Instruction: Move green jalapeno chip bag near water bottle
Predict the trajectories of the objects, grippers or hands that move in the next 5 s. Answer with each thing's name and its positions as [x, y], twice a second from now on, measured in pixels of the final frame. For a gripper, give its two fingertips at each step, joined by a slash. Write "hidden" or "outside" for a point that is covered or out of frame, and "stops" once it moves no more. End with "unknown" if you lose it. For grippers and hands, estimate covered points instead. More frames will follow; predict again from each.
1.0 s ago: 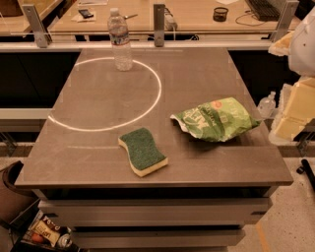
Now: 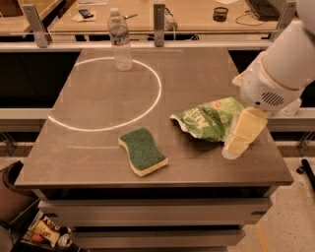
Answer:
green jalapeno chip bag: [216, 120] [216, 120] [216, 119] [217, 119] [217, 119] [218, 113] [222, 92] [226, 71] [222, 45] [198, 31] [182, 30]
robot gripper with yellow fingers: [229, 156]/[234, 82] [203, 158]/[214, 93] [196, 150]/[206, 99] [195, 140]/[203, 104] [196, 133]/[203, 106] [197, 120]/[204, 100] [202, 98]/[208, 79] [207, 75]/[212, 58] [204, 50]/[209, 34] [185, 35]/[190, 20] [171, 33]/[175, 18]

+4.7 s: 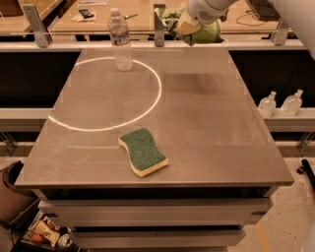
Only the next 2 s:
green jalapeno chip bag: [190, 26] [178, 32] [171, 43] [166, 58] [161, 73]
robot gripper with yellow fingers: [179, 31]/[183, 15] [166, 35]/[171, 20] [161, 42]/[167, 19] [159, 51]/[166, 14] [157, 59]/[165, 10]

